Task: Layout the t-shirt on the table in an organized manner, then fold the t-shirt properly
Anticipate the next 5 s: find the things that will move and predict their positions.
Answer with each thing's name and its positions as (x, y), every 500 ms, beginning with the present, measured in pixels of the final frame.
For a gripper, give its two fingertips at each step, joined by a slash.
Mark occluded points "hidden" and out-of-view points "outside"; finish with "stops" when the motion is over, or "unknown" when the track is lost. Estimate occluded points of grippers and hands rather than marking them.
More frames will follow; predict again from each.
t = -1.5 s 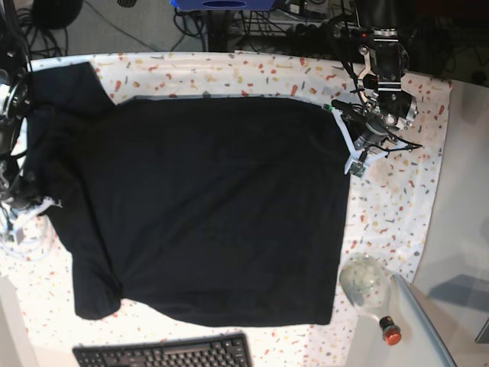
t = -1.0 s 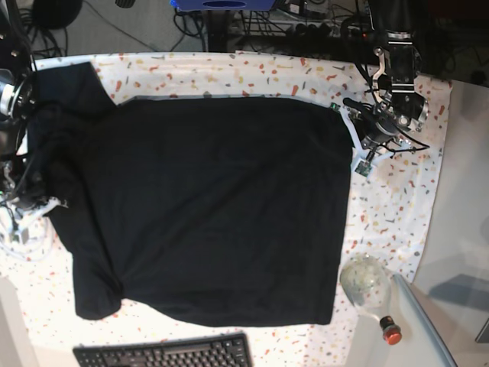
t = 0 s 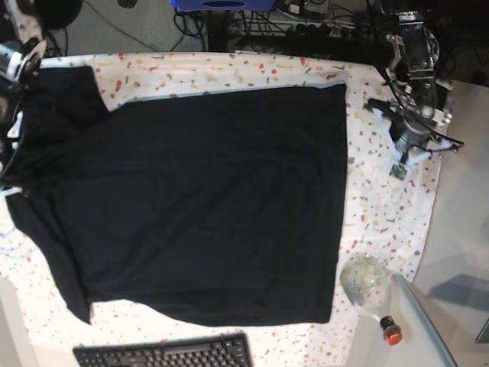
black t-shirt: (186, 198) (190, 199) (195, 200) stops
robot's left gripper: (400, 142)/(400, 142) (340, 135)/(340, 135) (379, 142)/(379, 142) (373, 142)/(372, 142) (418, 98)/(395, 97) (386, 95)/(357, 96) (374, 102)/(356, 104) (392, 80)/(378, 84) (381, 98)/(366, 102) (369, 103)/(356, 106) (361, 99)/(360, 99)
robot's right gripper: outside (17, 221)/(17, 221) (15, 201)/(15, 201) (19, 201)/(19, 201) (34, 151)/(31, 151) (54, 123)/(29, 123) (45, 114)/(23, 111) (41, 120)/(19, 117) (41, 123)/(19, 119) (46, 121)/(24, 117) (53, 140)/(32, 135)

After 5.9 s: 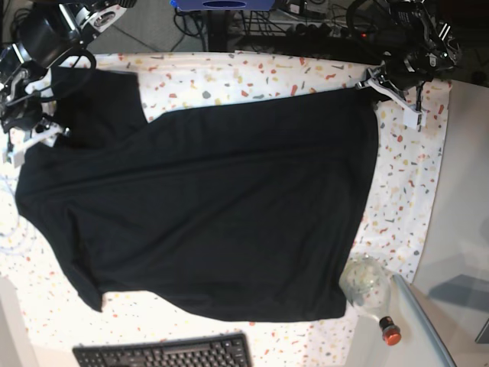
black t-shirt: (199, 200) (194, 192) (194, 180) (195, 177) (198, 197) (200, 212) (199, 215) stops
robot's left gripper: (361, 99)/(360, 99) (362, 99)/(361, 99) (375, 92)/(374, 92) (377, 93)/(376, 93) (376, 143)/(374, 143) (369, 184)/(368, 184) (369, 192)/(368, 192) (358, 204)/(356, 204) (377, 201)/(345, 211) (395, 146)/(367, 164) (375, 166)/(356, 184)
robot's right gripper: (66, 142)/(49, 132) (54, 125)/(53, 124) (37, 104)/(37, 103) (34, 98)/(34, 98) (41, 146)/(40, 146) (53, 201)/(53, 201) (54, 219)/(54, 219) (61, 223)/(60, 223) (47, 231)/(29, 226) (22, 158)/(6, 149) (38, 152)/(26, 140)

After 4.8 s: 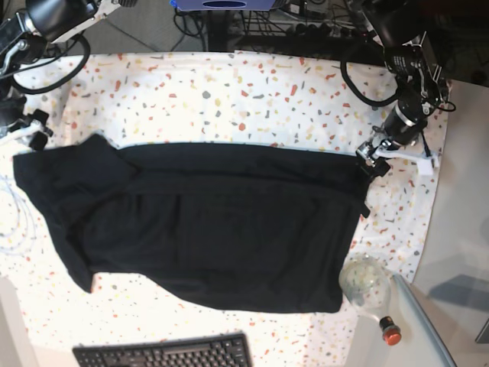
black t-shirt: (199, 217) (200, 216) (202, 215) (201, 215) (183, 240) (144, 296) (85, 353) (138, 273) (173, 223) (172, 200) (175, 195)
robot's left gripper: (383, 158)/(362, 179) (354, 172)/(348, 176) (363, 173)/(363, 173) (362, 172)/(362, 173) (368, 260)/(368, 260) outside outside (318, 294)/(317, 295) (344, 174)/(344, 174) (347, 144)/(346, 144) (352, 138)/(352, 138)
robot's right gripper: (38, 151)/(23, 142) (36, 160)/(27, 148) (32, 161)/(27, 147) (41, 155)/(40, 154) outside outside outside outside (17, 154)/(17, 154) (16, 123)/(15, 122) (18, 117)/(17, 117)

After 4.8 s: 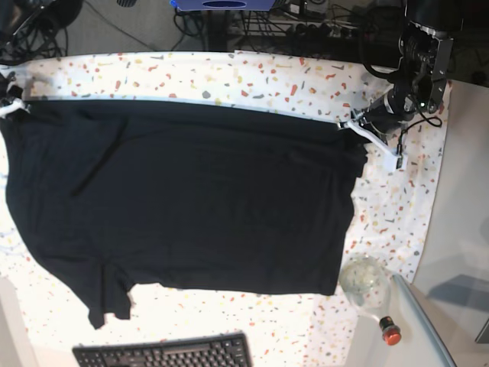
black t-shirt: (173, 198) (177, 191) (181, 182) (179, 177) (179, 176) (179, 176) (179, 176) (179, 176) (179, 176) (179, 176) (187, 174)
robot's left gripper: (352, 140)/(351, 140) (360, 132)/(360, 132) (366, 119)/(366, 119) (366, 113)/(365, 114) (428, 97)/(409, 112) (435, 105)/(435, 105) (432, 98)/(432, 98) (431, 98)/(431, 98) (433, 97)/(433, 97) (353, 152)/(353, 152) (339, 140)/(339, 140)
robot's right gripper: (16, 120)/(16, 120) (17, 116)/(17, 115) (20, 107)/(19, 107) (17, 104)/(17, 103) (5, 100)/outside (9, 114)/outside (59, 102)/(59, 102) (93, 91)/(93, 91) (100, 99)/(100, 99) (54, 142)/(54, 142) (56, 129)/(55, 129)

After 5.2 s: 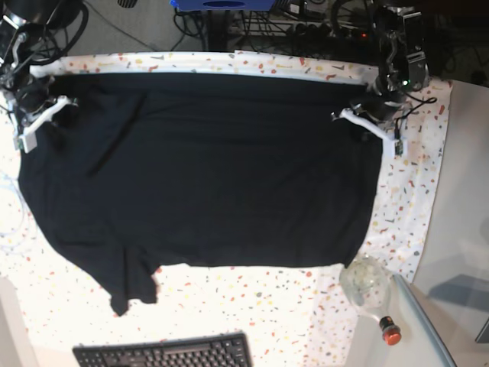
black t-shirt: (193, 172) (199, 164) (199, 164) (199, 164) (198, 163) (197, 162) (198, 161) (200, 160) stops
robot's left gripper: (359, 130)/(359, 130) (370, 151)/(369, 151) (397, 158)/(397, 158) (426, 141)/(425, 141) (426, 140)/(425, 140) (425, 140)/(425, 140) (425, 142)/(425, 142) (420, 134)/(420, 134) (423, 134)/(423, 134) stops
robot's right gripper: (64, 124)/(64, 124) (46, 162)/(46, 162) (47, 256)/(30, 245) (51, 228)/(28, 217) (40, 212)/(36, 210) (32, 215)/(31, 215) (32, 182)/(31, 181) (45, 173)/(28, 166) (63, 222)/(48, 212) (70, 220)/(55, 211) (66, 210)/(65, 210)

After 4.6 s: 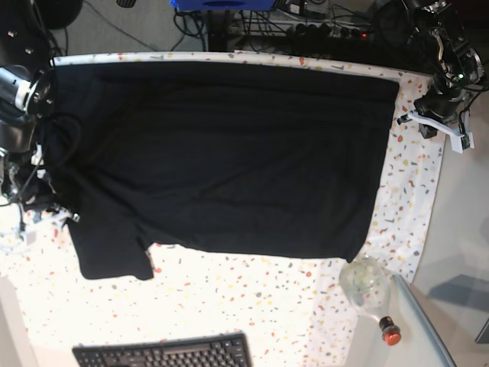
black t-shirt: (203, 159) (203, 159) (199, 160) (198, 160) (198, 159) (198, 158) (197, 153) stops
robot's left gripper: (425, 134)/(425, 134) (425, 140)/(424, 140) (421, 172)/(418, 173) (381, 220)/(358, 228) (364, 214)/(341, 223) (355, 212)/(354, 212) (369, 178)/(368, 178) (418, 162)/(388, 171) (393, 201)/(364, 209) (377, 205)/(350, 214) (356, 209)/(353, 210)
robot's right gripper: (72, 219)/(57, 209) (65, 210)/(65, 210) (45, 233)/(44, 232) stops

